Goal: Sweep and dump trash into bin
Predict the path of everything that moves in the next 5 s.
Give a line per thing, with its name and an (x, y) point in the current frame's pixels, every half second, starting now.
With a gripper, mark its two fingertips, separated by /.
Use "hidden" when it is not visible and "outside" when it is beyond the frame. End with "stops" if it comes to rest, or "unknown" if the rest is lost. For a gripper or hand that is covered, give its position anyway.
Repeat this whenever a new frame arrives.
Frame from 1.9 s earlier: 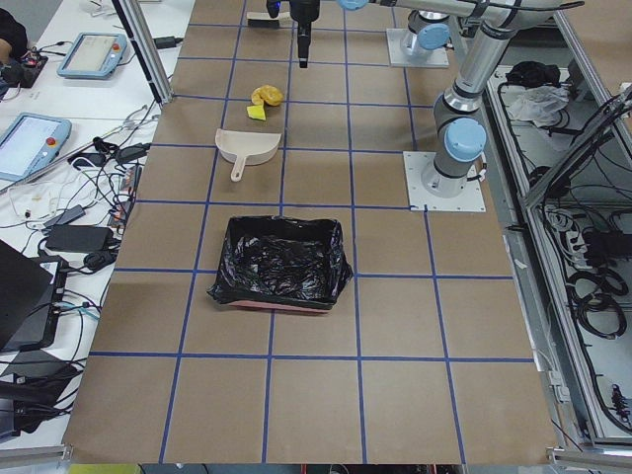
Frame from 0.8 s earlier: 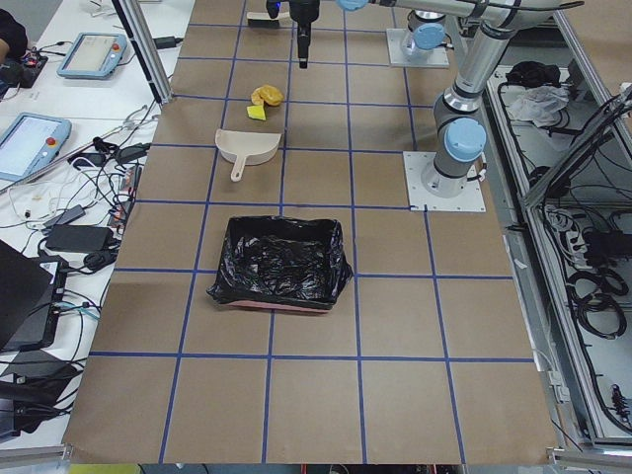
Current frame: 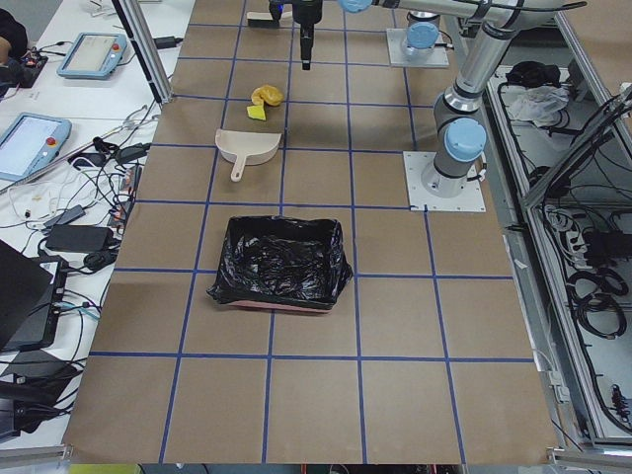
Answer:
hand brush with black bristles: (270, 19) (270, 19) (270, 19) (270, 19) (270, 19) (269, 19) (269, 18) (268, 18) (261, 18) (266, 29) (270, 39)
robot's left gripper: (306, 71)/(307, 52) (306, 70)/(307, 52) (305, 70)/(306, 52) (305, 70)/(306, 52) (305, 70)/(306, 52) (305, 70)/(306, 52) (305, 70)/(306, 52) (305, 70)/(306, 52) (305, 70)/(306, 51) (304, 71)/(306, 52) (280, 92)/(285, 74)
robot's right gripper: outside outside (286, 2)/outside (292, 7)/outside (295, 17)/(295, 8) (294, 20)/(295, 12) (294, 21)/(295, 15) (293, 19)/(293, 16) (286, 18)/(286, 14) (291, 30)/(292, 26) (300, 45)/(301, 41)

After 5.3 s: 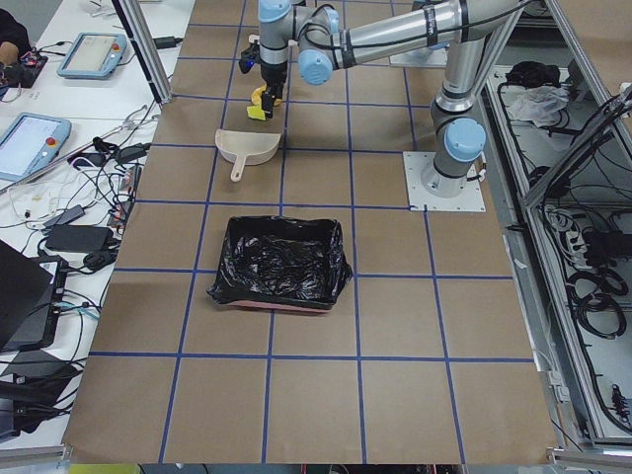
hand brush with black bristles: (272, 43) (272, 45) (273, 47) (273, 49) (276, 56) (279, 62) (280, 68) (281, 73) (282, 79) hidden hidden
robot's left gripper: (270, 117)/(279, 99) (252, 143)/(274, 134) (236, 150)/(263, 148) (232, 159)/(257, 160) (235, 164)/(260, 164) (230, 167)/(256, 167) (236, 169)/(246, 170) (236, 169)/(245, 169) (237, 171)/(246, 171) (238, 172)/(248, 172) (238, 167)/(247, 167)
robot's right gripper: (301, 49)/(302, 44) (302, 56)/(303, 51) (298, 56)/(299, 51) (298, 57)/(300, 52) (302, 63)/(303, 59) (304, 70)/(306, 65) (303, 73)/(305, 69) (306, 82)/(307, 78) (307, 86)/(308, 82) (306, 89)/(307, 85) (302, 98)/(304, 94)

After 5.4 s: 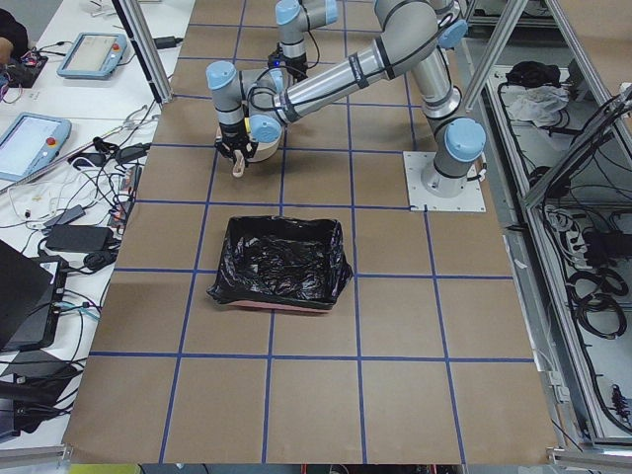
beige dustpan: (248, 145) (248, 145) (247, 144) (245, 143) (244, 141) (244, 133) (258, 166) (272, 198) (278, 222) (282, 243) (285, 265)
hand brush with black bristles: hidden hidden hidden hidden (258, 68) (248, 22) (255, 19) (261, 15) (263, 16) stops
yellow sponge piece: (249, 125) (249, 129) (249, 131) (248, 131) (248, 131) (252, 128) hidden hidden hidden hidden (268, 256)
toy croissant: hidden hidden hidden hidden hidden (251, 118) hidden hidden hidden hidden (279, 243)
orange-yellow toy potato: hidden hidden hidden hidden hidden (263, 123) (279, 157) (295, 190) (298, 211) (298, 229) (298, 247)
robot's left gripper: (237, 166)/(247, 166) (238, 166)/(247, 166) (237, 166)/(247, 166) (237, 166)/(247, 166) (237, 165)/(247, 165) (241, 165)/(251, 165) (257, 176)/(268, 175) (269, 233)/(282, 232) (267, 295)/(280, 295) (268, 294)/(282, 293) (267, 280)/(281, 278)
robot's right gripper: (303, 106)/(304, 103) (299, 116)/(300, 112) (299, 124)/(299, 120) (293, 115)/(293, 111) (284, 69)/(284, 65) (274, 24)/(274, 20) (278, 12)/(279, 9) (283, 17)/(284, 13) (288, 20)/(289, 17) stops

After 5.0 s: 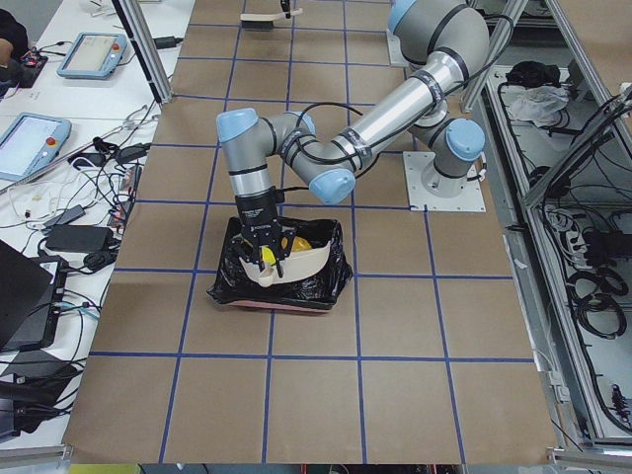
beige dustpan: (285, 265) (279, 259) (273, 253) (268, 237) (265, 211) (259, 190) (252, 170) (245, 150) stops
yellow sponge piece: (268, 256) (268, 264) (268, 272) (269, 277) stops
toy croissant: (279, 243) hidden hidden hidden (257, 251) stops
robot's left gripper: (267, 280)/(281, 278) (263, 277)/(278, 275) (252, 254)/(267, 252) (252, 248)/(267, 246) (243, 218)/(258, 218) (235, 188)/(247, 191) (225, 169)/(235, 171) (224, 165)/(233, 167) (222, 168)/(230, 169) (229, 167)/(238, 167) (231, 168)/(240, 168)
robot's right gripper: (288, 21)/(289, 18) (289, 22)/(289, 19) (289, 23)/(289, 19) (287, 22)/(288, 16) (277, 7)/outside outside outside outside outside stops

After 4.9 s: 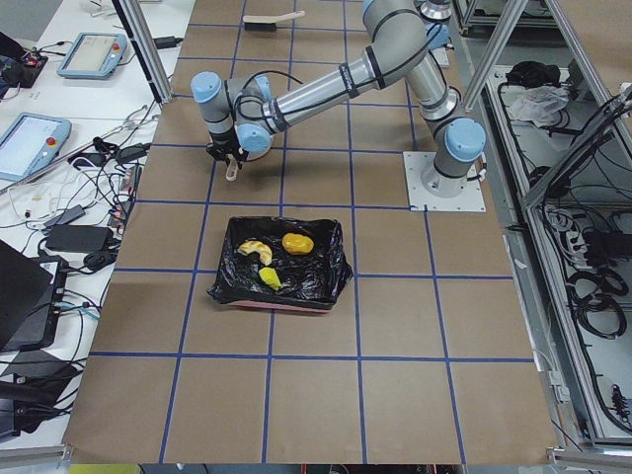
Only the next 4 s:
robot's left gripper: (231, 168)/(240, 167) (232, 168)/(241, 168) (232, 167)/(241, 167) (227, 166)/(245, 165) (226, 149)/(248, 145) (247, 114)/(269, 99) (286, 87)/(292, 67) (310, 82)/(310, 63) (307, 84)/(306, 65)

